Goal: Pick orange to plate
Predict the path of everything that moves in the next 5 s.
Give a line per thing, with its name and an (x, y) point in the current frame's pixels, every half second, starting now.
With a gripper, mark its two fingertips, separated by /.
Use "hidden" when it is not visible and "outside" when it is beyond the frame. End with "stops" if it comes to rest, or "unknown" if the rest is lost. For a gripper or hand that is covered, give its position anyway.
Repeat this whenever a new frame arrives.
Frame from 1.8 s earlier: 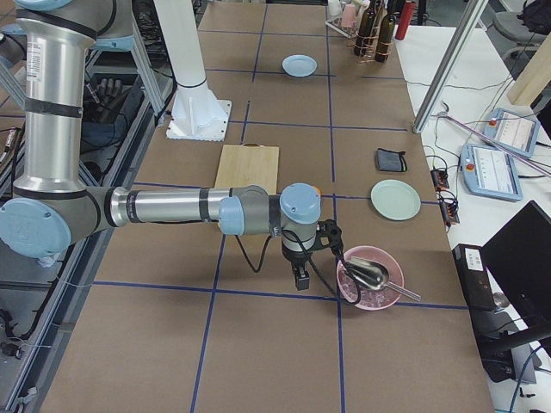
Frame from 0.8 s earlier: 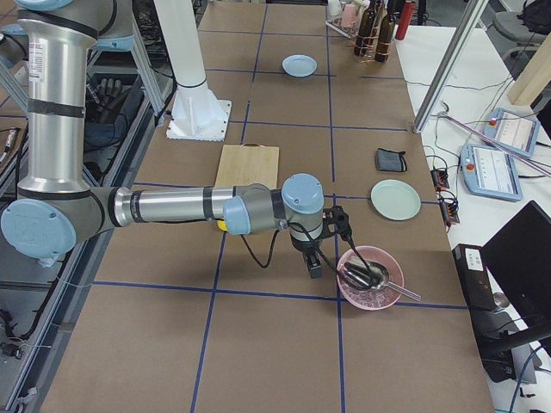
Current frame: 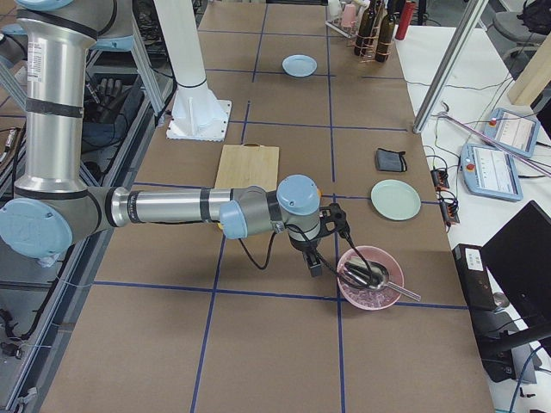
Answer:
light blue plate: (300, 65) (300, 65) (300, 65) (300, 65) (300, 65) (301, 69) (305, 84) (309, 100) (304, 117) (301, 123) (301, 123)
left gripper: (317, 276)/(316, 268) (314, 278)/(313, 270) (312, 280)/(312, 271) (312, 280)/(311, 272) (312, 281)/(311, 272) (312, 281)/(311, 273) (312, 281)/(311, 273) (312, 281)/(311, 273) (312, 281)/(311, 273) (312, 281)/(311, 272) (317, 264)/(316, 255)
right gripper: outside outside (306, 47)/(306, 44) (304, 51)/(304, 48) (302, 56)/(302, 52) (301, 62)/(301, 59) (306, 76)/(306, 72) (310, 89)/(310, 86) (306, 106)/(306, 102) (302, 111)/(302, 108) (310, 80)/(310, 77)

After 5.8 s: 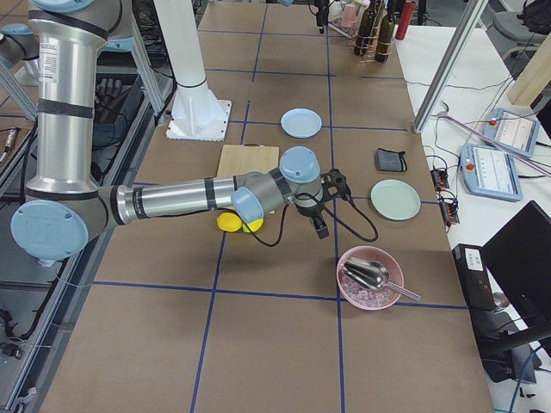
orange: hidden hidden (311, 196) (311, 196) (311, 196) (311, 196) (310, 172) (310, 135) (305, 125) (302, 118) (300, 119)
left gripper: (325, 237)/(323, 230) (322, 215)/(320, 208) (320, 192)/(317, 185) (318, 192)/(314, 185) (318, 200)/(312, 192) (317, 203)/(312, 195) (315, 179)/(310, 171) (312, 142)/(308, 134) (307, 132)/(304, 124) (302, 125)/(301, 118) (300, 126)/(299, 119)

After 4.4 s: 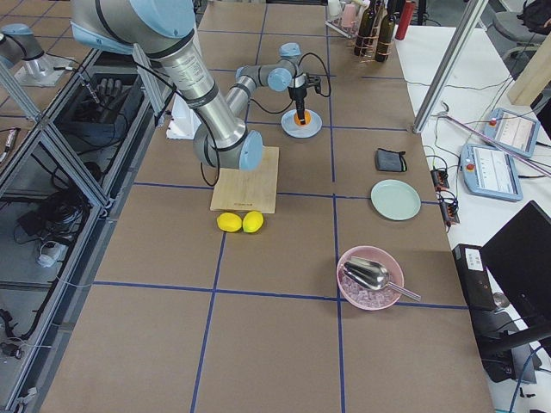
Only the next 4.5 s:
left gripper: (303, 125)/(301, 118) (300, 126)/(299, 119) (300, 125)/(299, 118) (307, 130)/(306, 123) (336, 166)/(339, 160) (364, 202)/(371, 196) (352, 237)/(358, 231) (319, 272)/(323, 264) (291, 302)/(292, 294) (290, 303)/(291, 294)

